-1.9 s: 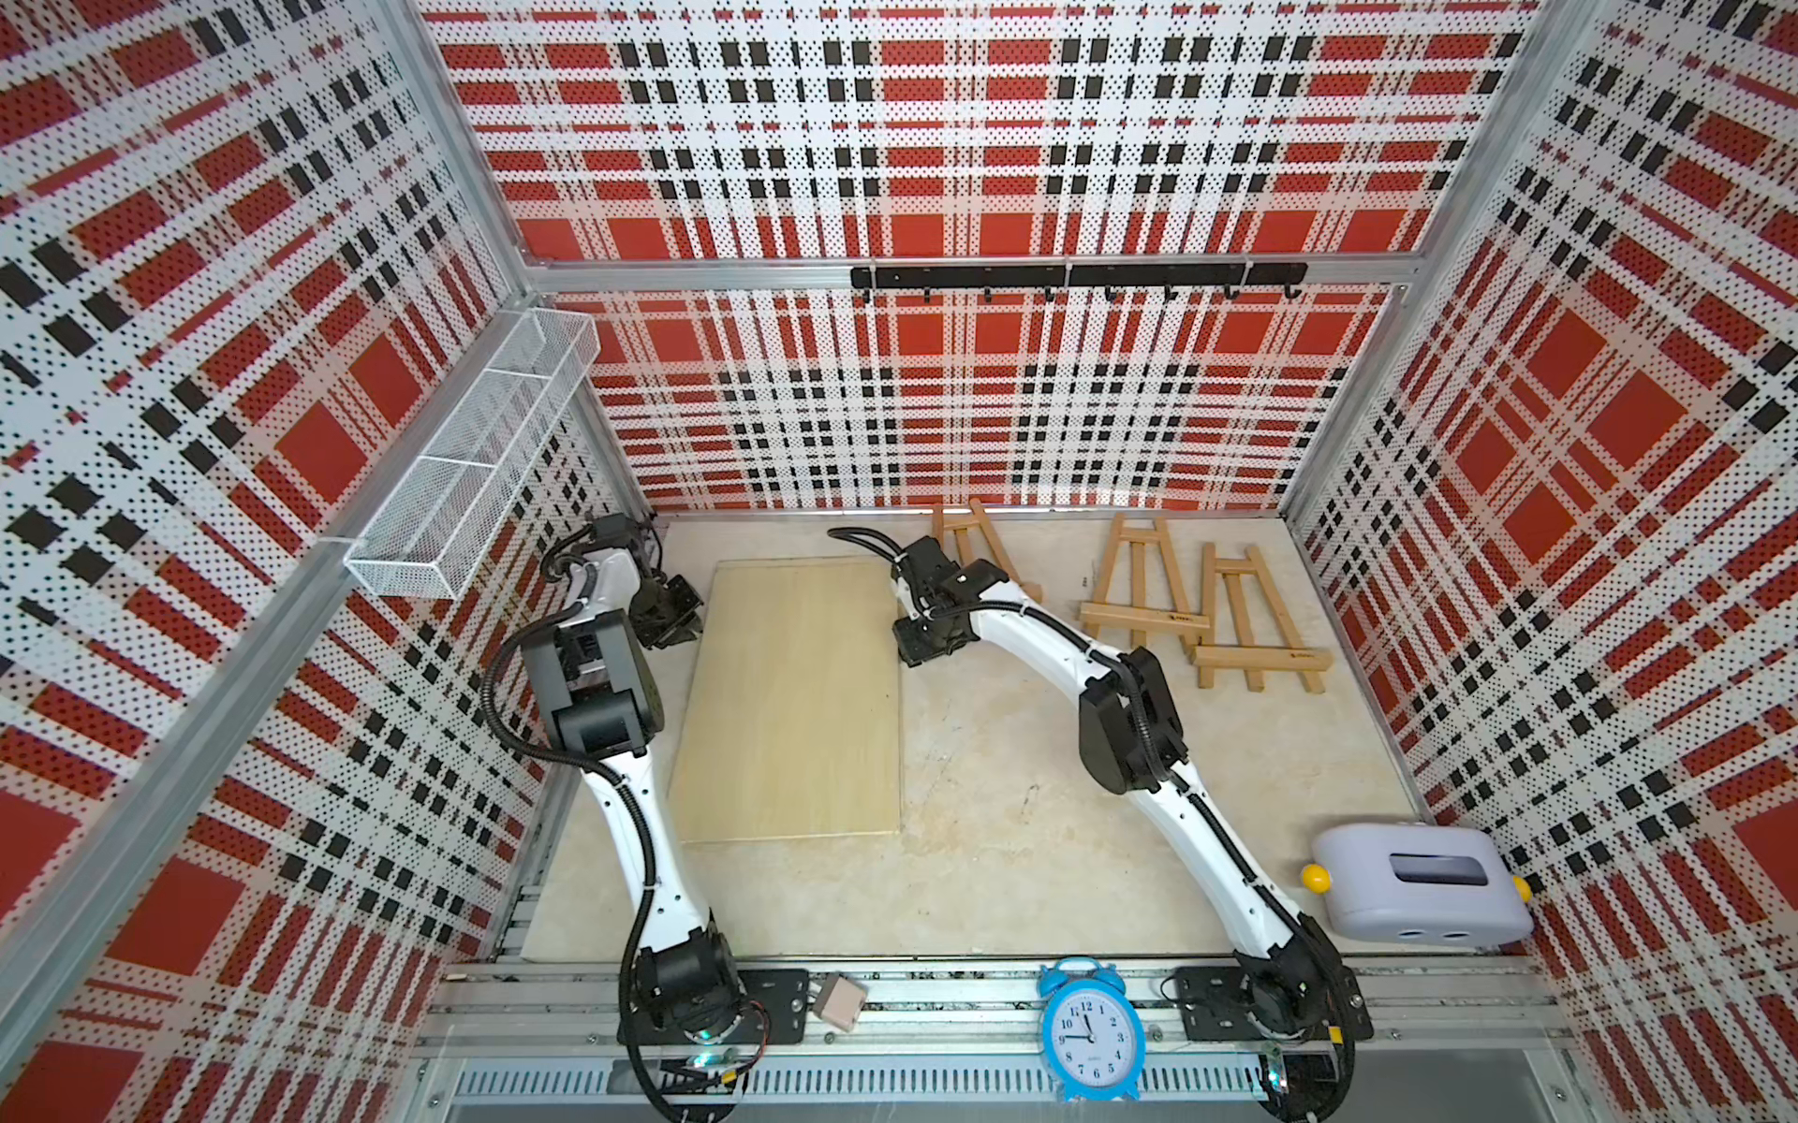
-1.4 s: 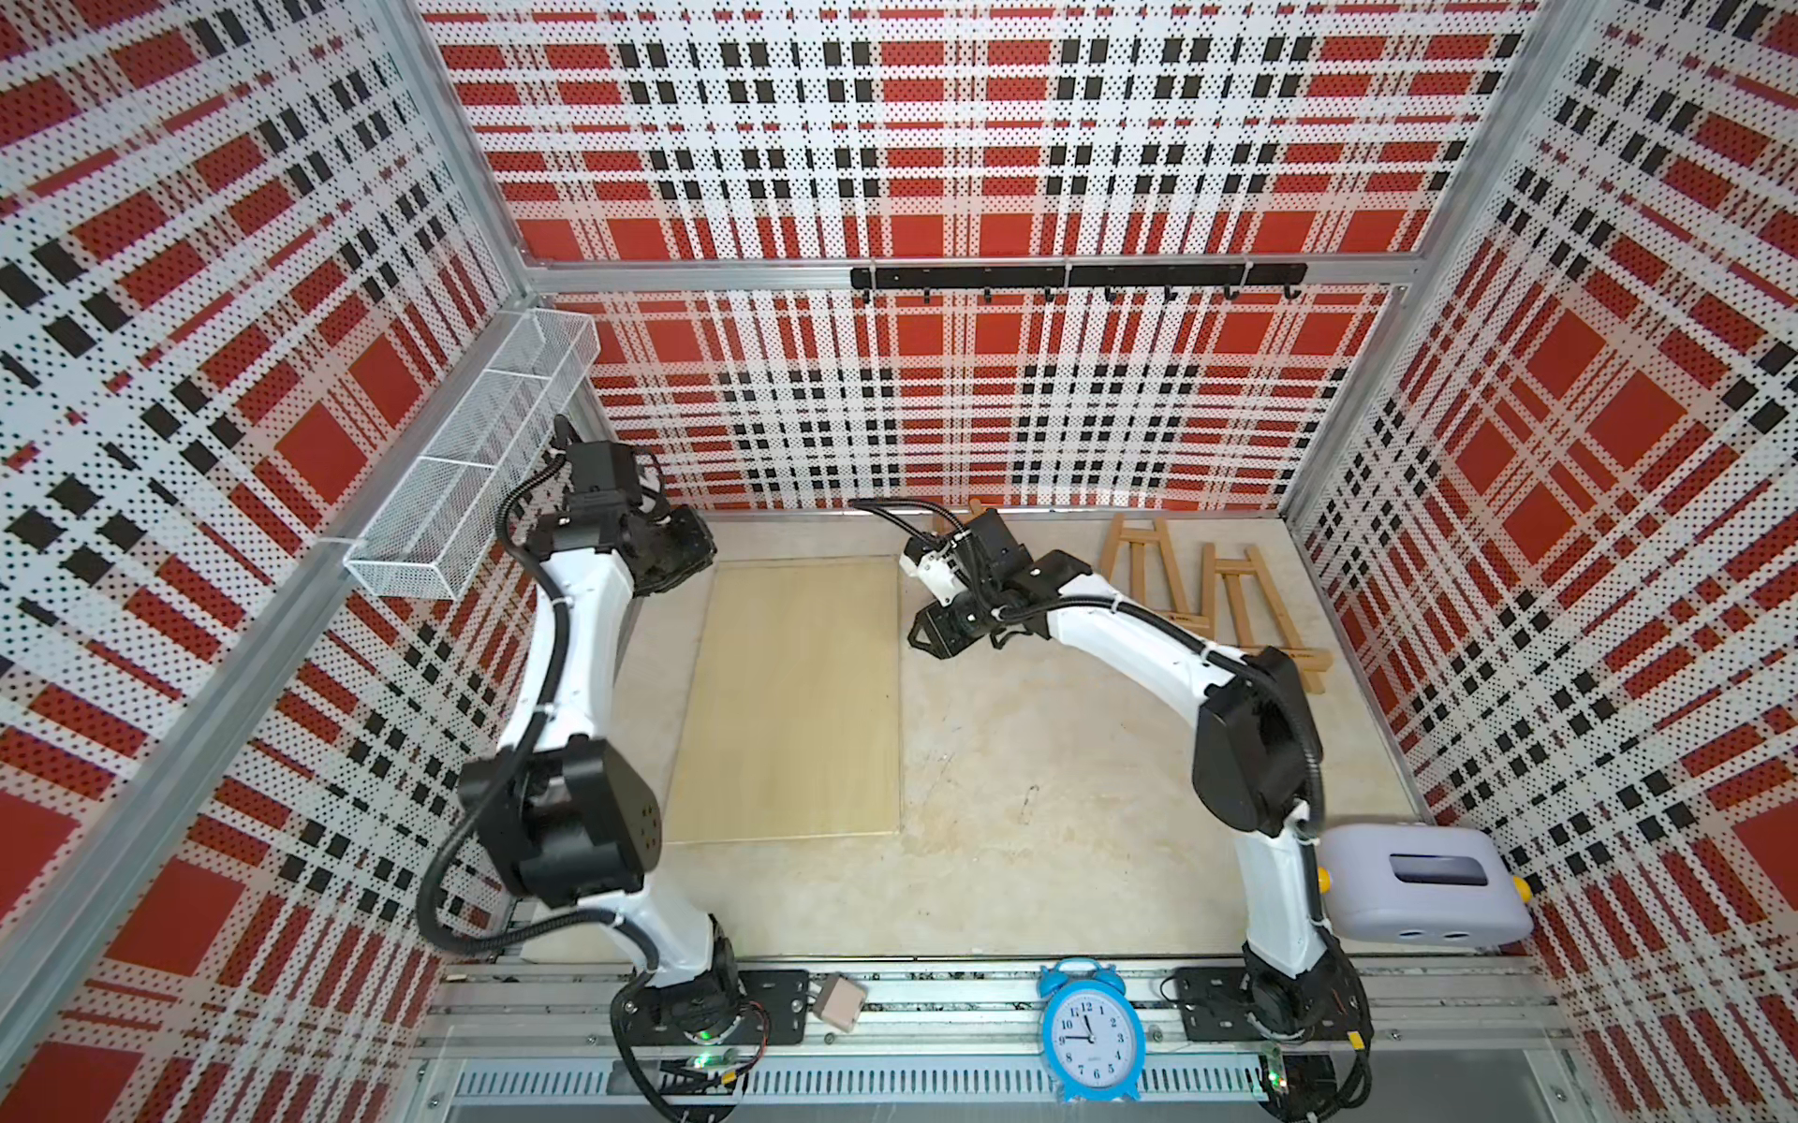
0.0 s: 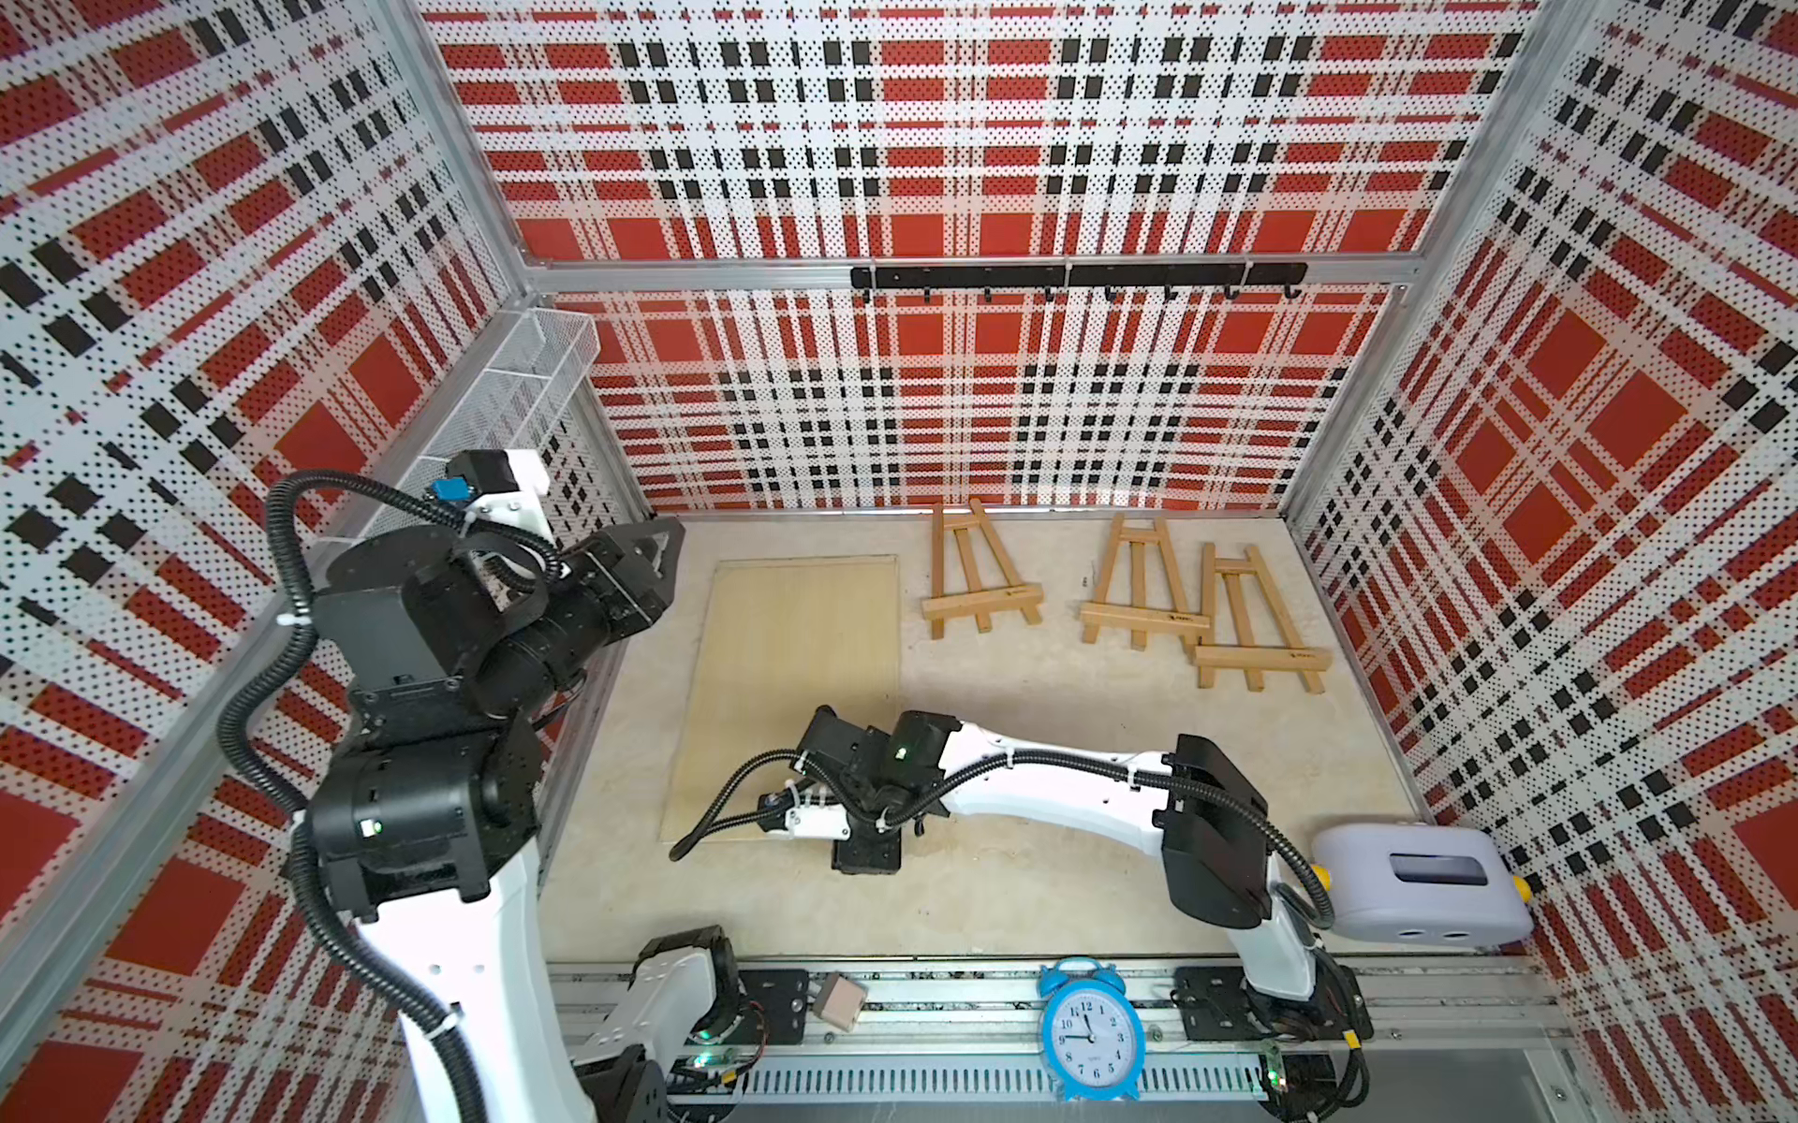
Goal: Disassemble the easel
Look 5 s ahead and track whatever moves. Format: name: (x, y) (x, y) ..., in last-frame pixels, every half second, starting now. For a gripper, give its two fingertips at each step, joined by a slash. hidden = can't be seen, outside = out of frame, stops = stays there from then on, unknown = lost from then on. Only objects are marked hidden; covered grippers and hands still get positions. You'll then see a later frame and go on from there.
robot's left gripper: (653, 536)/(678, 522) (663, 537)/(687, 523) (670, 535)/(693, 521) (668, 534)/(691, 520) (667, 534)/(690, 520) (667, 536)/(690, 521) (667, 534)/(690, 520) (664, 534)/(687, 519) (664, 539)/(687, 524) (660, 578)/(683, 564) (658, 705)/(680, 692)
robot's right gripper: (847, 874)/(849, 836) (828, 861)/(829, 817) (805, 849)/(807, 806) (799, 847)/(800, 805) (798, 850)/(798, 809) (795, 836)/(796, 795) (795, 834)/(796, 793) (802, 819)/(804, 778) (795, 824)/(797, 782) (815, 805)/(825, 767) (916, 710)/(922, 704)

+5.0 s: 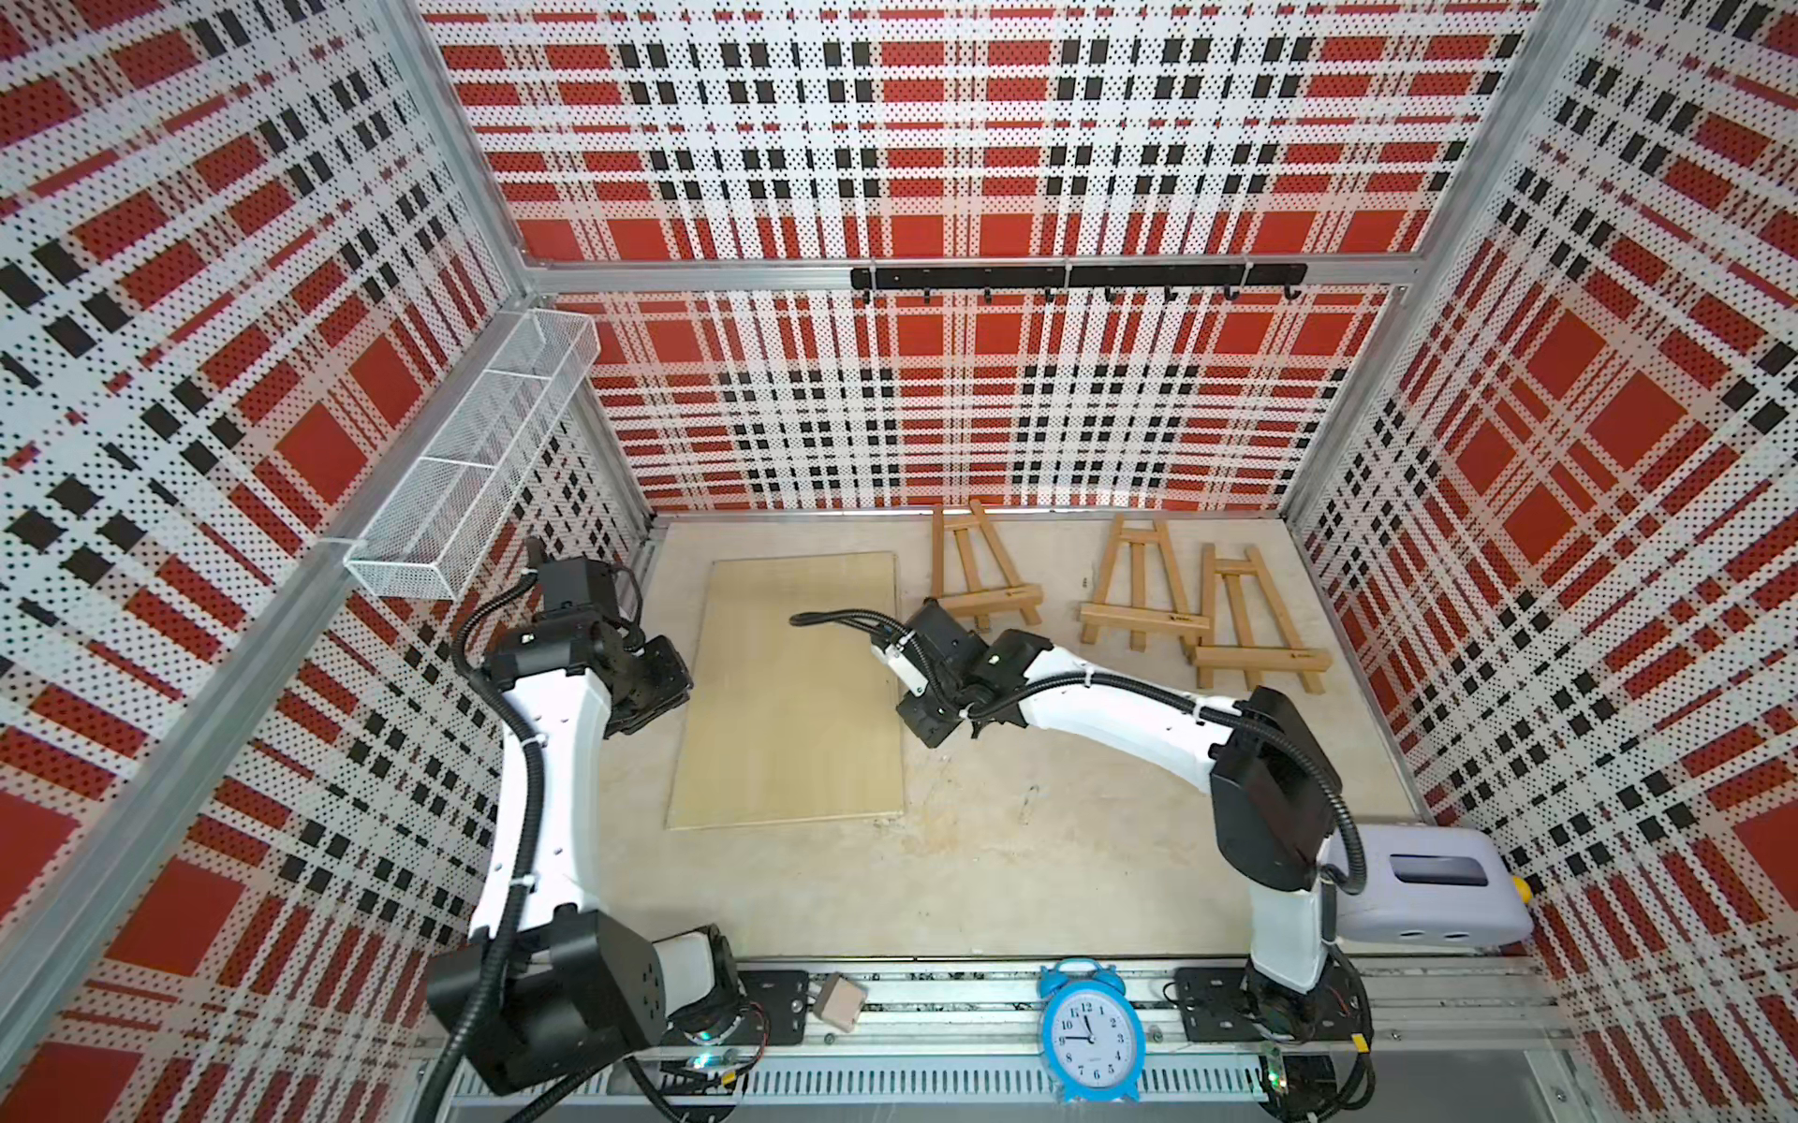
robot's left gripper: (658, 705)/(680, 692) (633, 757)/(652, 744) (646, 770)/(658, 762) (660, 770)/(664, 768) (676, 764)/(679, 762) (678, 761)/(681, 760) (685, 741)/(687, 739) stops
robot's right gripper: (916, 710)/(922, 704) (935, 749)/(940, 745) (920, 766)/(925, 762) (905, 782)/(910, 778) (905, 783)/(911, 778) (906, 784)/(913, 778) (907, 784)/(913, 779) (907, 785)/(922, 772) (908, 755)/(925, 742) stops

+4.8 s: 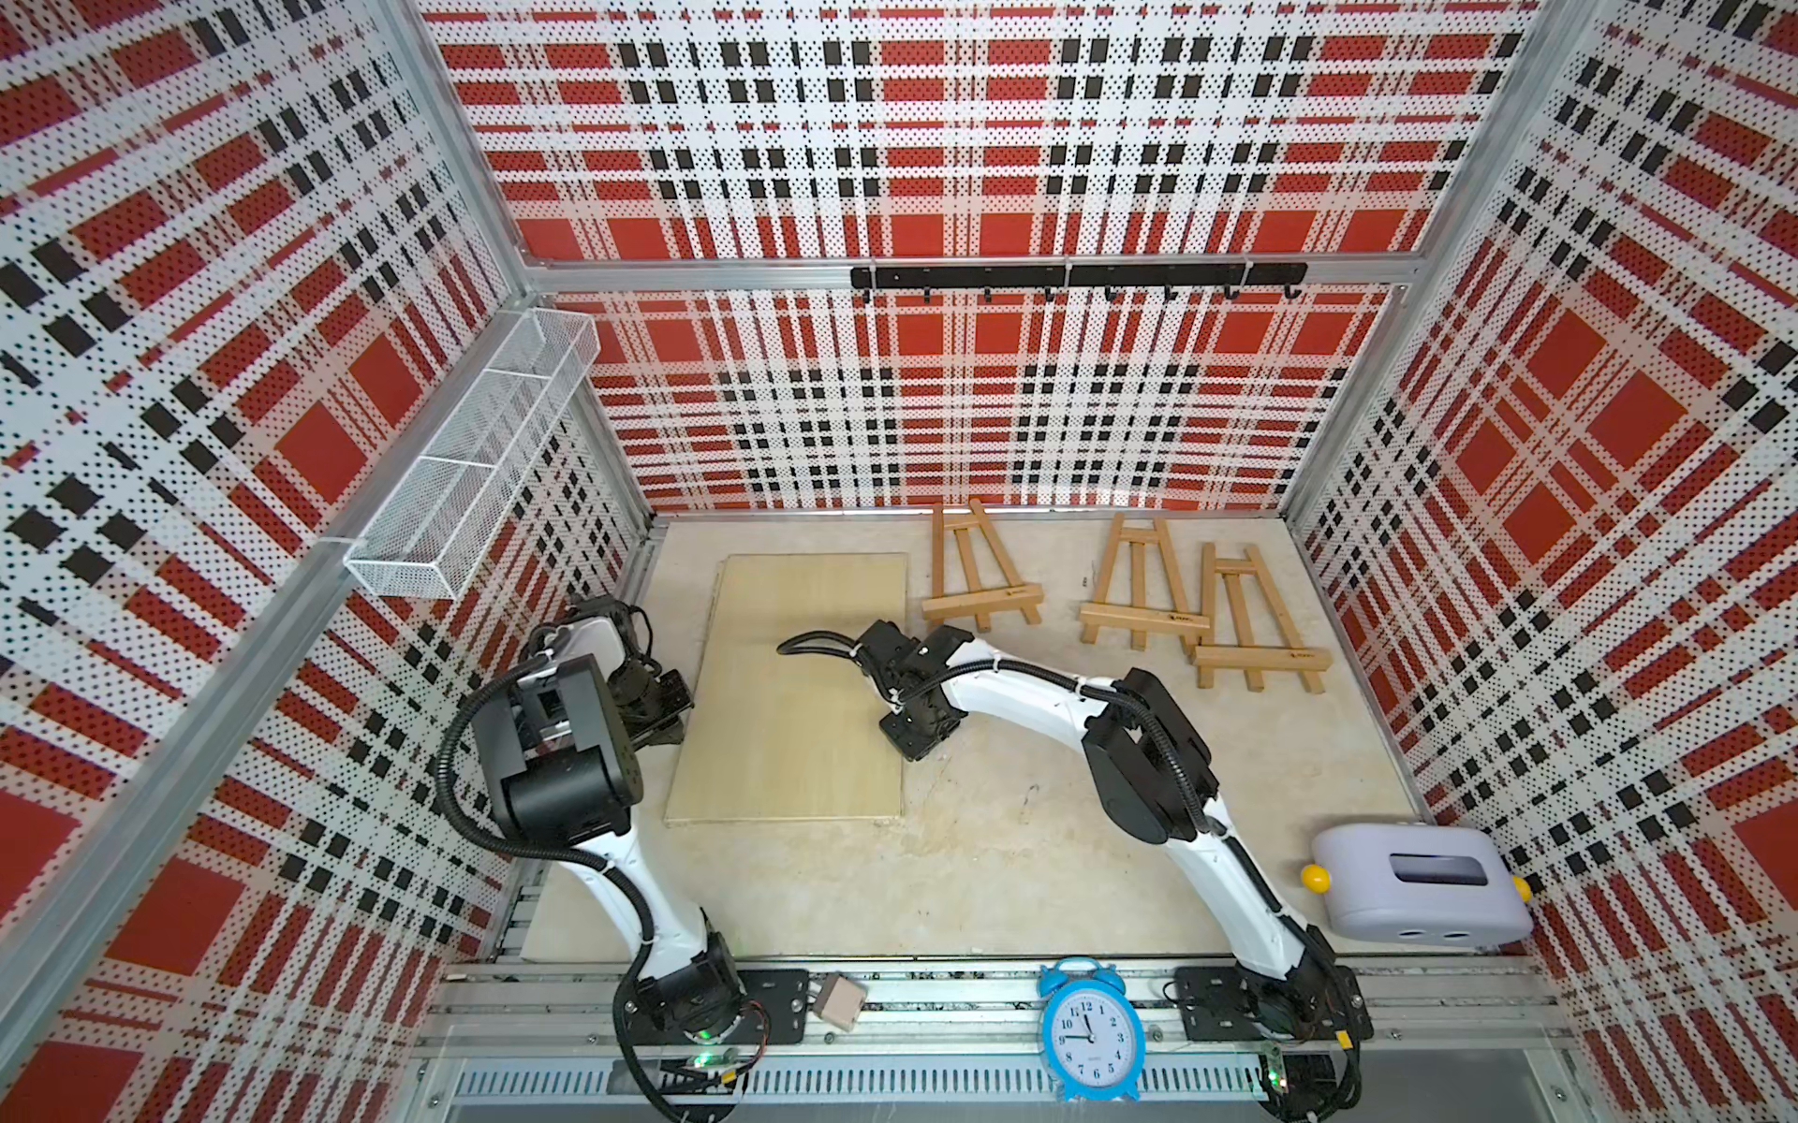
robot's left gripper: (684, 742)/(687, 740) (684, 743)/(687, 741) (684, 745)/(687, 743) (683, 748)/(686, 746) (683, 751)/(686, 749) (684, 748)/(689, 745) (657, 700)/(665, 694) (665, 700)/(674, 694) (660, 686)/(669, 679) stops
robot's right gripper: (909, 750)/(925, 736) (909, 749)/(926, 734) (909, 749)/(927, 733) (910, 748)/(927, 733) (910, 748)/(928, 733) (923, 727)/(947, 708) (934, 648)/(957, 633) (943, 763)/(964, 745) (923, 784)/(946, 767) (915, 798)/(939, 781) (932, 793)/(958, 775)

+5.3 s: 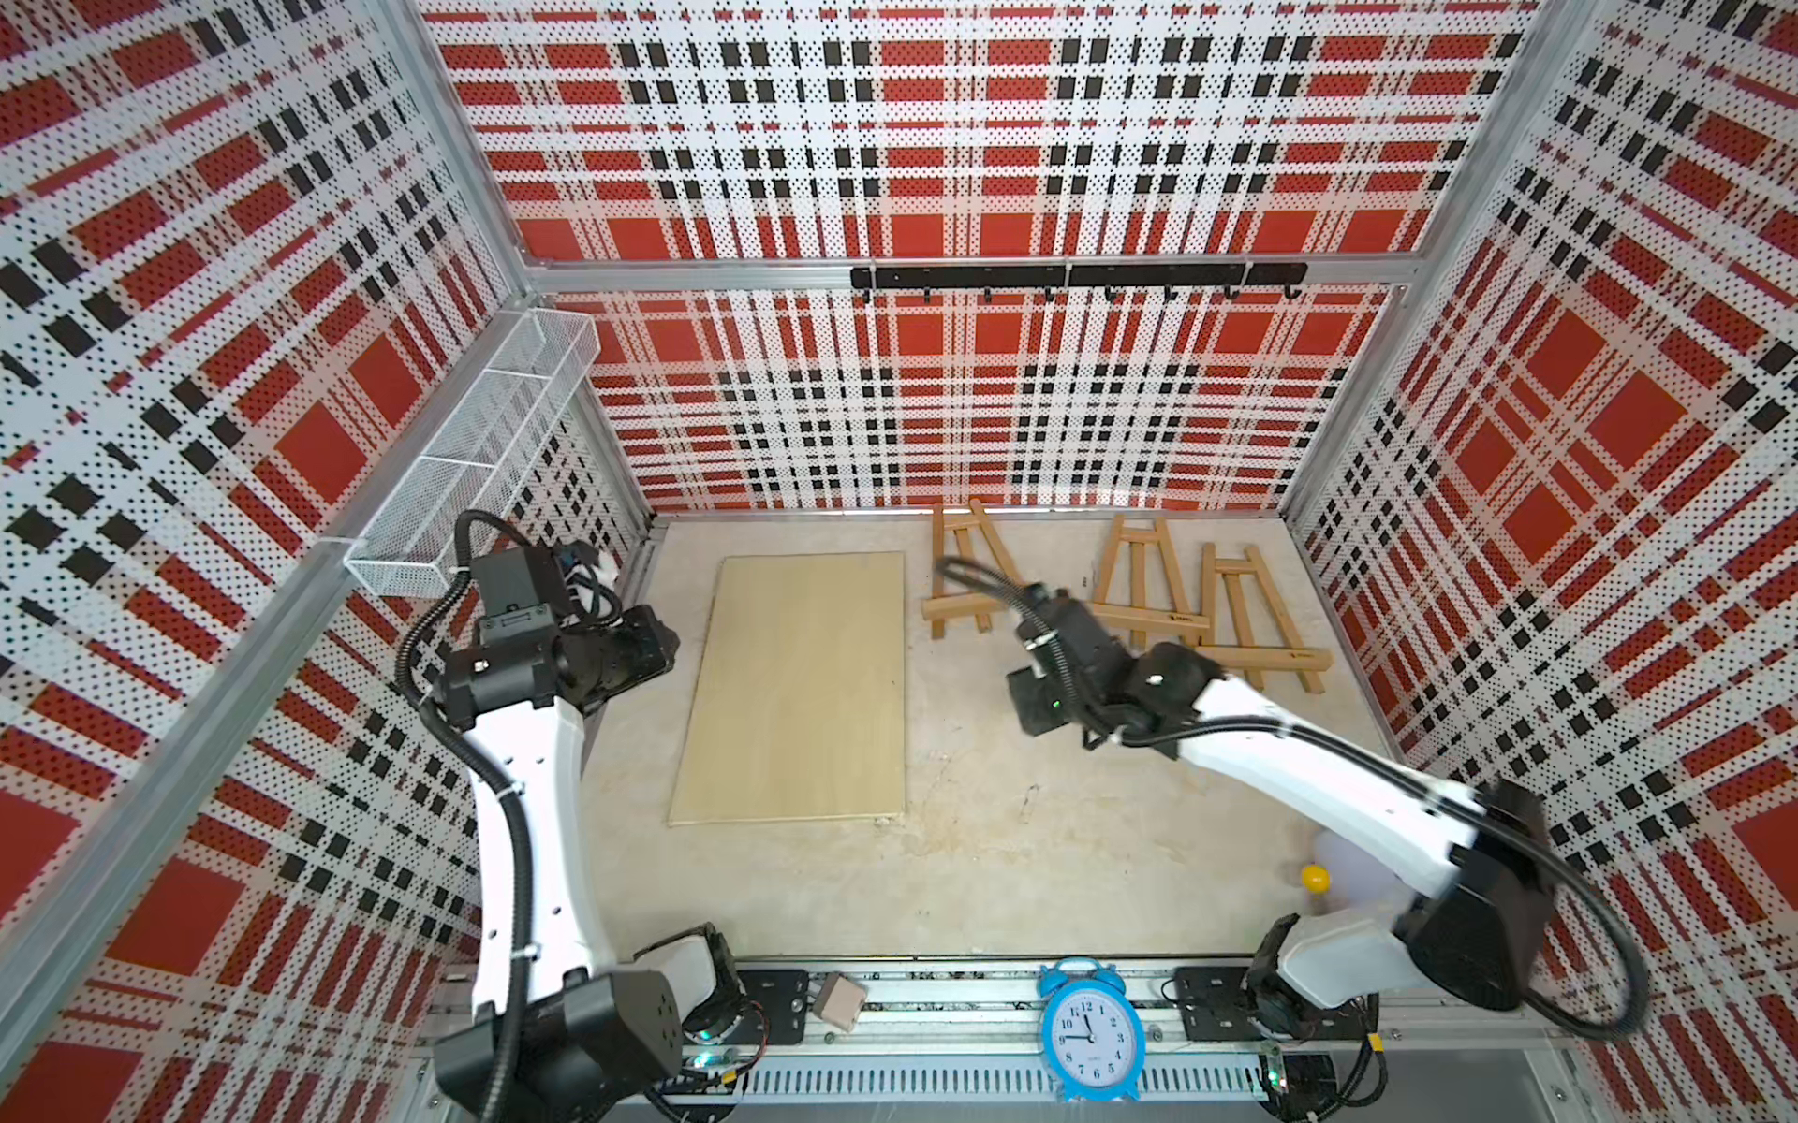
robot's left gripper: (658, 647)/(677, 639) (693, 626)/(768, 615) (713, 707)/(783, 702) (732, 632)/(800, 633) stops
robot's right gripper: (1011, 693)/(1047, 679) (1176, 612)/(1237, 615) (1162, 631)/(1222, 633) (1179, 622)/(1242, 628) (1208, 643)/(1268, 654) (1201, 645)/(1262, 652) (1177, 649)/(1244, 652) stops

